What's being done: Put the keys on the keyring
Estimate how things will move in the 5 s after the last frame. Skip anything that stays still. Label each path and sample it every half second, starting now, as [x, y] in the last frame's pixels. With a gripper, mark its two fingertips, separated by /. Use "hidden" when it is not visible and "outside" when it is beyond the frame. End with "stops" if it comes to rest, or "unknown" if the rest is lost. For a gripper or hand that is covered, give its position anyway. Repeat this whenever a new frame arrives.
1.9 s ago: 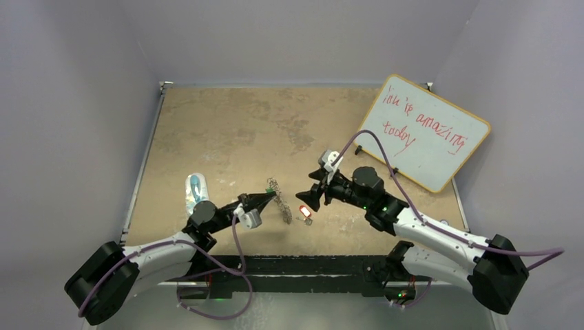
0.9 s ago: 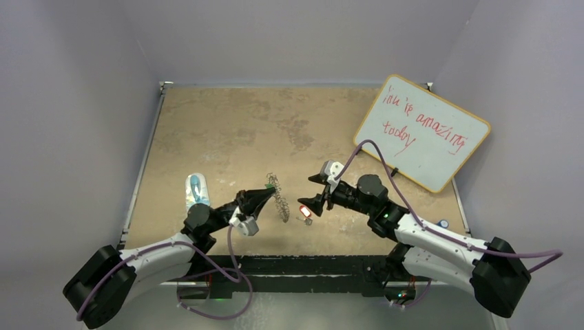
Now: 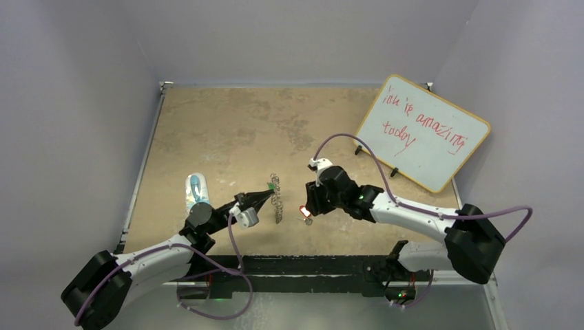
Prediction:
key with red tag: [306, 214] hidden hidden [297, 202] [297, 204] [297, 207] [297, 208] [297, 208] [302, 198] [294, 193] [283, 194]
robot's right gripper: [307, 207]/[315, 203] [307, 216]/[313, 213] [307, 218]/[310, 217] [306, 210]/[306, 210] [306, 196]/[306, 196] [302, 207]/[305, 206] [300, 205]/[307, 202] [304, 209]/[304, 209] [303, 197]/[303, 197] [295, 193]/[295, 193] [280, 191]/[280, 191]

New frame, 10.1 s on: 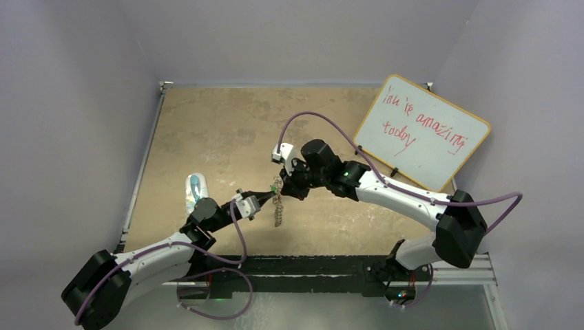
large metal keyring disc: [278, 201] [278, 201] [277, 201] [277, 201] [277, 201] [278, 201] [280, 200] [287, 200] stops
key with red tag: [282, 190] [282, 190] [282, 192] [283, 193] [290, 192] [287, 191] [290, 190] [313, 190] [322, 195] stops
key with green tag: [274, 189] [274, 189] [273, 189] [274, 189] [273, 188] [274, 188] [274, 188] hidden hidden [295, 192] [293, 193]
robot's left gripper: [275, 192]/[276, 193] [275, 192]/[276, 193] [275, 192]/[276, 193] [275, 192]/[276, 193] [275, 191]/[276, 193] [275, 191]/[276, 193] [276, 191]/[276, 192] [292, 184]/[293, 185] [299, 178]/[303, 187] [267, 177]/[282, 188] [251, 194]/[269, 199]
robot's right gripper: [282, 191]/[282, 191] [282, 191]/[282, 191] [281, 193]/[281, 193] [280, 191]/[280, 191] [282, 189]/[282, 189] [284, 190]/[284, 190] [293, 188]/[293, 188] [315, 187]/[315, 187] [320, 186]/[331, 182] [307, 189]/[316, 185] [294, 191]/[300, 188]

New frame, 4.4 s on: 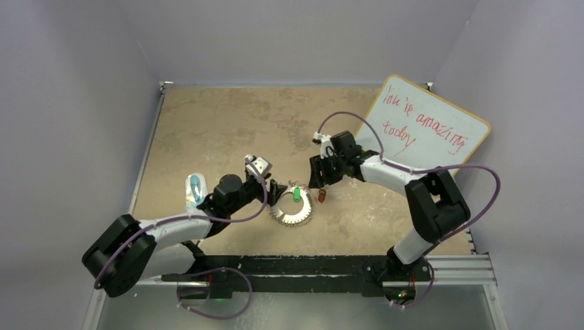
large metal keyring disc: [291, 204] [289, 204] [287, 204] [287, 204] [286, 204] [283, 200] stops
key with green tag: [296, 192] [293, 193] [291, 194] [290, 194] [288, 194] [283, 191] stops
robot's left gripper: [272, 174]/[286, 186] [253, 195]/[269, 200] [243, 189]/[266, 191] [251, 191]/[273, 192] [263, 197]/[278, 196] [260, 199]/[273, 198] stops
robot's right gripper: [310, 186]/[320, 182] [296, 192]/[301, 190] [297, 177]/[311, 167] [308, 188]/[323, 181] [306, 206]/[313, 205] [295, 182]/[296, 181] [299, 180]/[305, 178] [296, 206]/[301, 205] [296, 209]/[298, 209] [296, 209]/[297, 209] [296, 204]/[299, 204]

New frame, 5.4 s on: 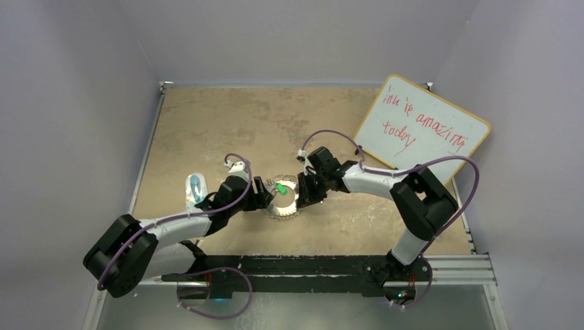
key with green tag: [280, 189] [280, 189] [280, 189] [280, 189] [280, 189] [280, 188] [279, 185] [282, 186] [286, 194] [281, 207] [283, 206]
robot's left gripper: [257, 197]/[272, 196] [257, 196]/[272, 195] [257, 196]/[272, 195] [257, 195]/[272, 194] [257, 195]/[272, 194] [257, 195]/[272, 194] [257, 192]/[272, 192] [258, 169]/[274, 173] [269, 176]/[277, 186] [281, 187]/[284, 195] [286, 194]/[288, 200]
robot's right gripper: [299, 205]/[301, 205] [300, 199]/[305, 197] [294, 206]/[297, 205] [296, 209]/[300, 208] [299, 212]/[301, 212] [296, 211]/[299, 210] [298, 206]/[298, 206] [296, 175]/[296, 175] [295, 179]/[295, 179] [292, 192]/[292, 192] [290, 193]/[290, 193]

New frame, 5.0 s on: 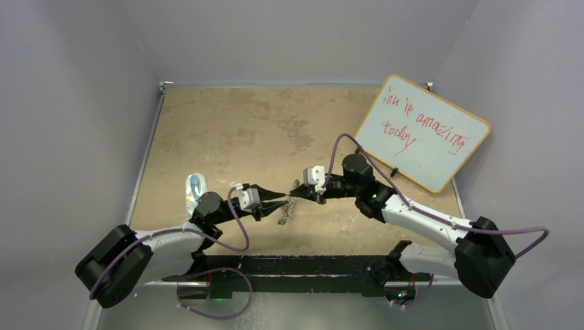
robot's right gripper: [289, 193]/[289, 193] [289, 195]/[289, 195] [289, 194]/[289, 194] [296, 196]/[301, 164] [294, 194]/[297, 171] [289, 190]/[290, 179] [286, 189]/[286, 182] [289, 193]/[288, 187] [291, 194]/[290, 190] [289, 195]/[289, 191] [295, 190]/[295, 174]

